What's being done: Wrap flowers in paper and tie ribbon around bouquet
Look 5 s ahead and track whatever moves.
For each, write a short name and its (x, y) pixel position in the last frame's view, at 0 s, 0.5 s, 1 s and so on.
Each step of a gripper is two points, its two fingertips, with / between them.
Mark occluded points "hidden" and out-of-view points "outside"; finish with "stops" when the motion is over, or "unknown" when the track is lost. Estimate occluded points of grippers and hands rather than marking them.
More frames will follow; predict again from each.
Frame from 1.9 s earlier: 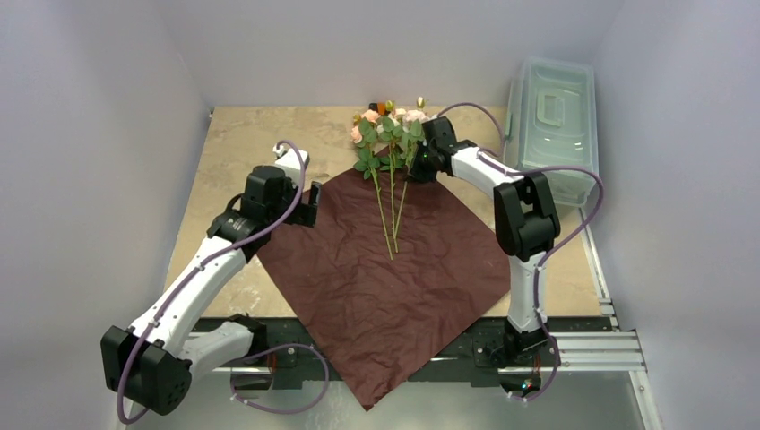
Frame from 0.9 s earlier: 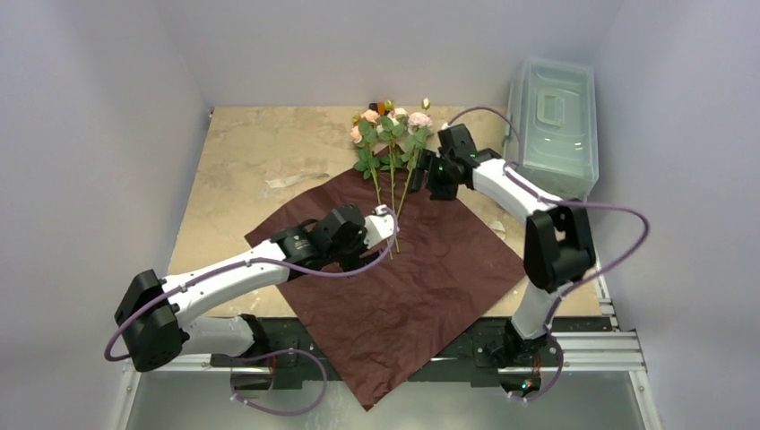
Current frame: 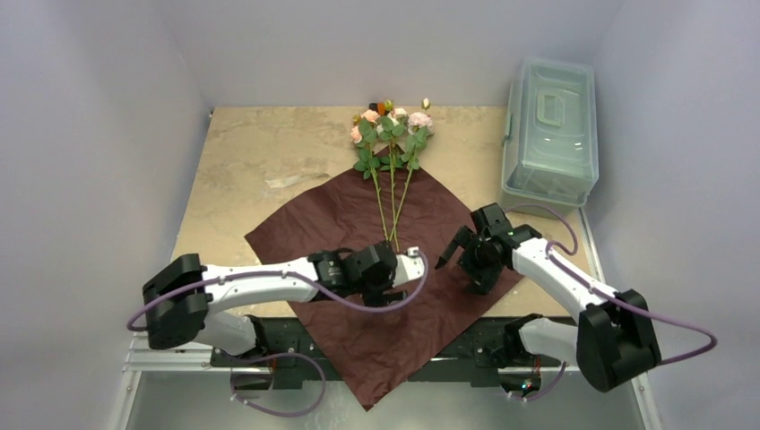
maroon wrapping paper: (380, 268) (380, 268) (378, 253) (378, 245) (377, 243) (376, 241) (376, 232) (373, 220) (373, 216) (375, 217) (379, 221)
robot's left gripper: (374, 263)/(385, 293) (373, 229)/(390, 250) (366, 216)/(384, 233) (370, 208)/(388, 225) (370, 197)/(390, 214) (358, 201)/(380, 214) (318, 249)/(344, 256) (335, 221)/(354, 247) (315, 211)/(328, 248) (341, 249)/(346, 283) (359, 262)/(359, 262)
robot's right gripper: (437, 266)/(462, 289) (443, 288)/(468, 312) (435, 272)/(460, 295) (438, 264)/(463, 288) (443, 286)/(463, 311) (444, 292)/(445, 294) (441, 273)/(441, 273) (437, 255)/(437, 255) (436, 253)/(436, 253) (436, 254)/(436, 254) (434, 234)/(458, 254)

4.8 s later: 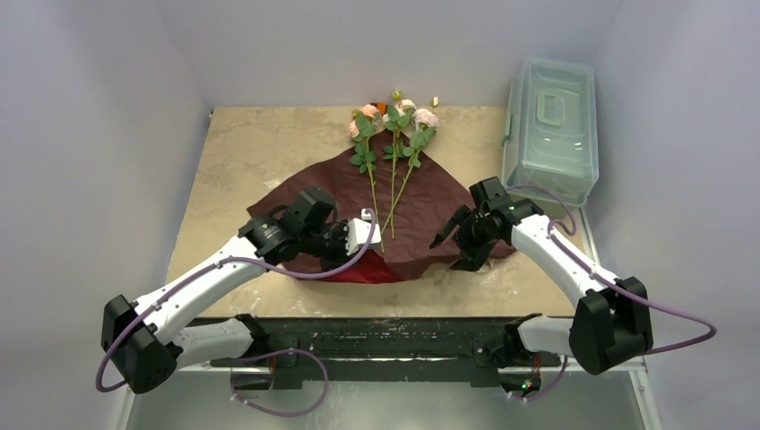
pale pink rose stem: (416, 147) (430, 153) stops
robot's left gripper: (358, 262)/(358, 262) (367, 255)/(367, 255) (374, 241)/(374, 241) (375, 229)/(375, 229) (376, 229)/(376, 229) (372, 230)/(372, 230) (369, 226)/(376, 235) (362, 213)/(373, 219) (352, 252)/(356, 254) (356, 229)/(362, 232) (348, 271)/(350, 271)
robot's right gripper: (432, 245)/(451, 266) (418, 220)/(429, 226) (389, 272)/(391, 273) (399, 283)/(402, 283) (413, 223)/(431, 226) (404, 255)/(419, 255) (407, 282)/(420, 284) stops

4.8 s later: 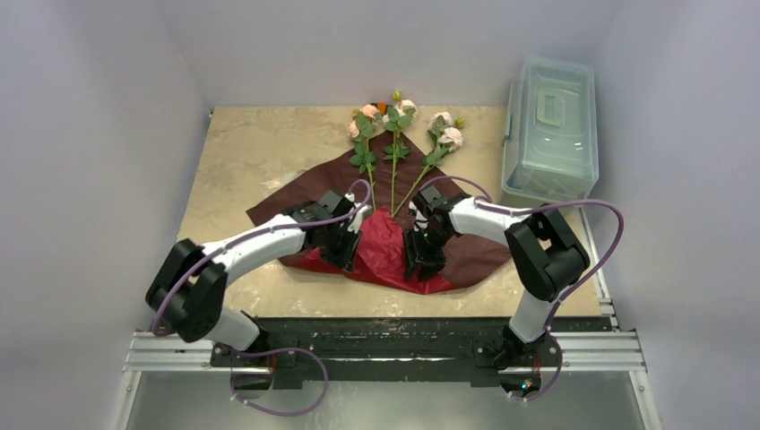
robot's left gripper: (349, 269)/(352, 270) (339, 266)/(342, 266) (339, 267)/(340, 267) (338, 267)/(339, 267) (338, 267)/(339, 267) (338, 267)/(339, 267) (338, 267)/(339, 267) (335, 267)/(336, 267) (306, 272)/(306, 272) (288, 263)/(288, 263) (335, 208)/(335, 208)
robot's right gripper: (405, 279)/(419, 280) (407, 277)/(421, 277) (378, 269)/(387, 267) (412, 283)/(412, 283) (443, 288)/(443, 288) (466, 276)/(466, 276) (390, 256)/(391, 256) (390, 271)/(390, 271) (390, 271)/(390, 271) (392, 265)/(393, 265) (379, 202)/(389, 205)

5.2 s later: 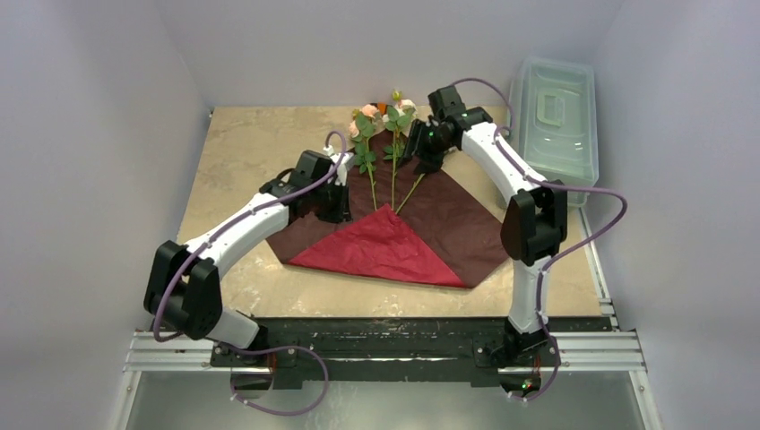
pale pink rose stem: (433, 156) (433, 156) (433, 156) (434, 156) (434, 156) (437, 154) (439, 153) (428, 150) (417, 147) (409, 146) (406, 146)
robot's left gripper: (351, 218)/(351, 218) (361, 238)/(361, 238) (360, 249)/(361, 250) stops
robot's right gripper: (397, 165)/(412, 172) (408, 170)/(420, 175) (411, 170)/(421, 174) (410, 174)/(420, 178) (414, 174)/(425, 179) (415, 173)/(428, 179) (427, 169)/(439, 174) (429, 171)/(431, 173) (409, 161)/(412, 162) (394, 160)/(399, 162) (403, 158)/(428, 165)

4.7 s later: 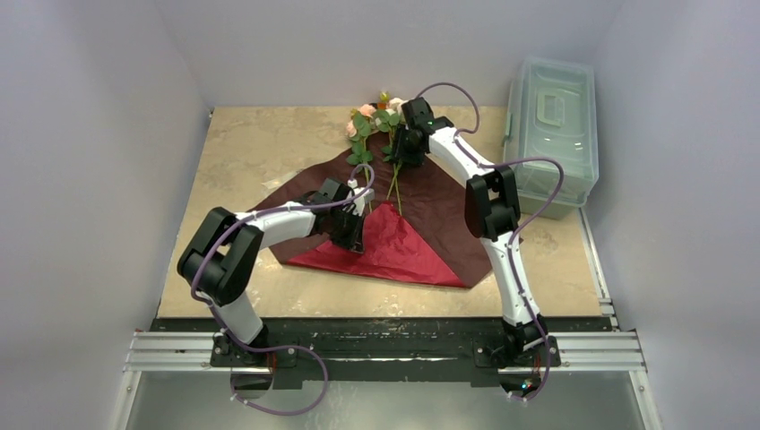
maroon wrapping paper: (382, 222) (382, 222) (382, 222) (381, 221) (380, 220) (375, 220) (370, 219) (369, 219) (365, 218) (361, 217) (357, 215)
robot's left gripper: (363, 251)/(363, 251) (373, 239)/(373, 240) (400, 252)/(400, 252) (401, 255)/(401, 255) (398, 262)/(398, 262) (399, 262)/(399, 262) (400, 266)/(400, 266) (405, 279)/(406, 279) (403, 276)/(403, 276) (367, 257)/(367, 258) (364, 259)/(364, 259)
robot's right gripper: (391, 160)/(404, 164) (428, 160)/(458, 169) (480, 228)/(503, 247) (494, 234)/(508, 252) (504, 232)/(504, 232) (484, 210)/(484, 210) (473, 198)/(473, 198) (471, 194)/(471, 194) (455, 188)/(455, 189) (438, 182)/(438, 182) (391, 178)/(392, 178)

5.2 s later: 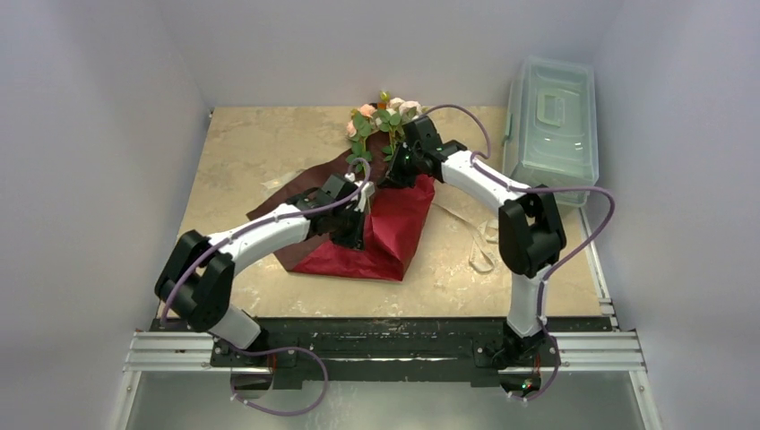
robot's left gripper: (363, 247)/(363, 247) (367, 220)/(368, 221) (385, 226)/(386, 226) (381, 245)/(381, 245) (379, 246)/(380, 246) (383, 237)/(384, 237) (409, 235)/(409, 235) (405, 258)/(405, 258) (399, 262)/(399, 262) stops
robot's right gripper: (379, 183)/(379, 183) (368, 180)/(368, 180) (362, 187)/(362, 187) (349, 187)/(361, 192) (384, 160)/(402, 168) (386, 208)/(401, 213) (381, 205)/(396, 211) (382, 206)/(396, 212) (382, 189)/(400, 196) (404, 195)/(420, 202) (401, 192)/(416, 199)

